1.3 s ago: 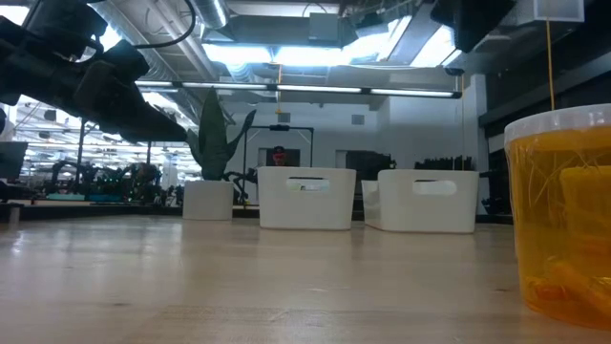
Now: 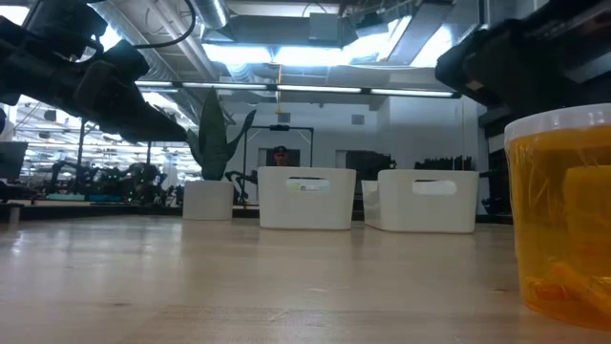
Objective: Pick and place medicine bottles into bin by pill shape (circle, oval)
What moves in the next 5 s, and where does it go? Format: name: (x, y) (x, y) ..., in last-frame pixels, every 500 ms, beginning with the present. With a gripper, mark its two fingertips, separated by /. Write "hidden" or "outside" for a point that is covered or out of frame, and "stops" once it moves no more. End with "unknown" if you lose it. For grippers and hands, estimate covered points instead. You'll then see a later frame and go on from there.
amber pill bottle with white cap: (586, 216) (577, 215) (567, 215) (547, 197) (486, 110) (425, 23) (426, 83) (428, 143) (428, 182) (427, 189) (426, 196)
robot's right gripper: outside/(560, 190) outside/(502, 175) outside/(481, 176) (608, 157)/(492, 177) (524, 89)/(460, 129) outside/(411, 15) (432, 72)/(433, 78) (424, 139)/(427, 144) (419, 169)/(424, 171) (409, 185)/(415, 186) (409, 186)/(416, 186)

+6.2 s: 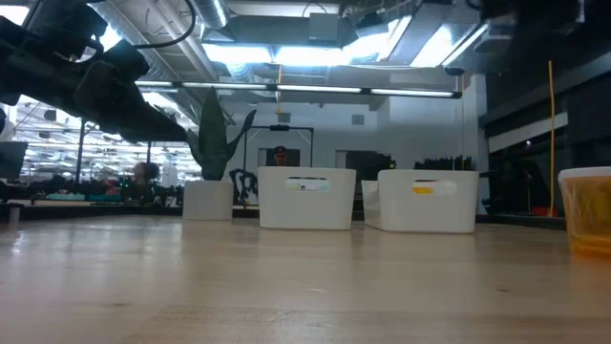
amber pill bottle with white cap: (594, 211) (594, 211) (594, 211) (594, 211) (594, 211) (594, 211) (592, 211) (584, 209) (551, 195) (480, 162) (420, 144)
robot's right gripper: (508, 66)/(511, 83) (607, 97)/(599, 117) outside outside outside outside outside/(558, 196) outside/(565, 197) (539, 164)/(513, 165) (426, 101)/(430, 102) (410, 137)/(418, 138)

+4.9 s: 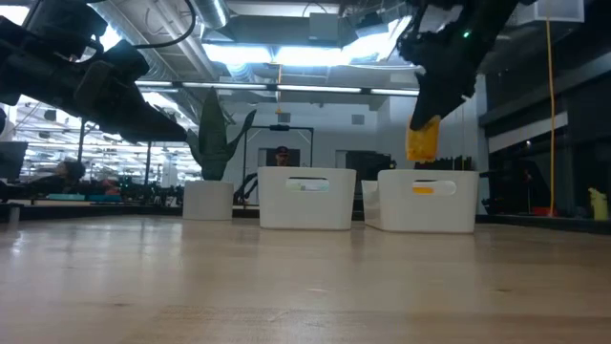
amber pill bottle with white cap: (423, 136) (409, 180) hidden hidden hidden hidden hidden hidden hidden hidden hidden
robot's right gripper: (413, 130)/(420, 132) (394, 178)/(403, 176) (383, 193)/(394, 190) (393, 149)/(405, 151) (498, 74)/(502, 100) outside outside outside outside outside outside

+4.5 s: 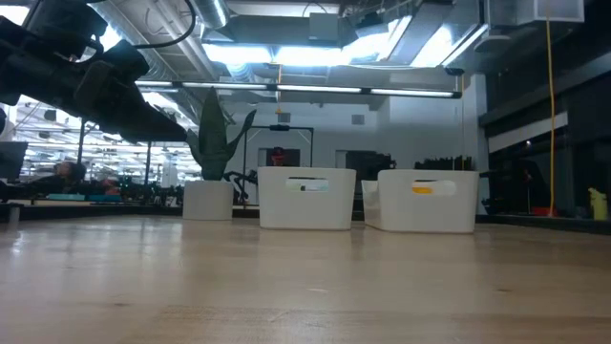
amber pill bottle with white cap: hidden hidden hidden hidden hidden (587, 174) (523, 144) (459, 113) (449, 160) (442, 183) (436, 190)
robot's right gripper: outside outside outside outside outside (575, 145)/(536, 143) (459, 79)/(460, 70) (449, 100)/(453, 97) (440, 158)/(444, 159) (435, 183)/(441, 185) (429, 180)/(436, 183)

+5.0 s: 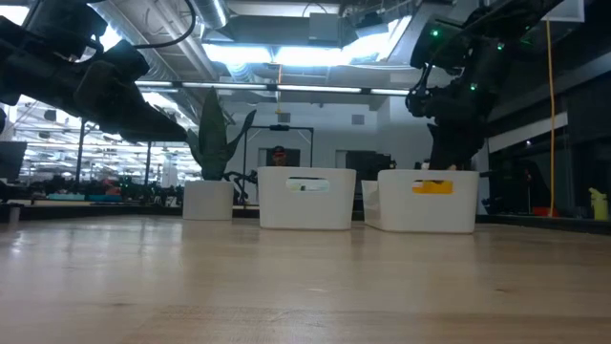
amber pill bottle with white cap: (436, 190) (434, 192) (432, 192) (431, 196) (427, 197) (426, 198) stops
robot's right gripper: (429, 180)/(436, 183) (425, 179)/(432, 181) (422, 178)/(429, 179) (419, 187)/(427, 188) (413, 184)/(421, 185) (422, 186)/(429, 185) (419, 185)/(428, 184) (396, 151)/(406, 154) (349, 96)/(364, 109) (343, 90)/(359, 104) (343, 90)/(359, 104)

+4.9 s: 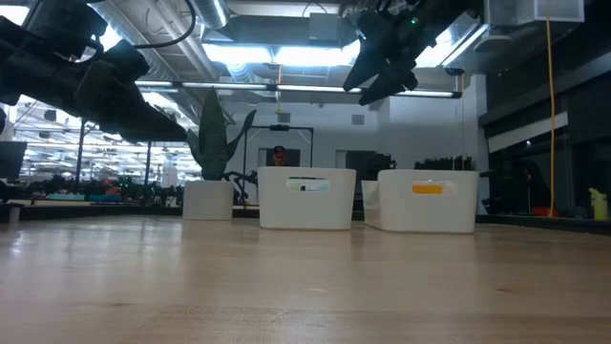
robot's right gripper: (343, 90)/(359, 104) (343, 89)/(359, 104) (378, 69)/(392, 79) (433, 53)/(436, 77) (447, 92)/(443, 114) (474, 64)/(463, 90) (494, 49)/(474, 76) (496, 64)/(470, 88) (495, 74)/(470, 98) stops

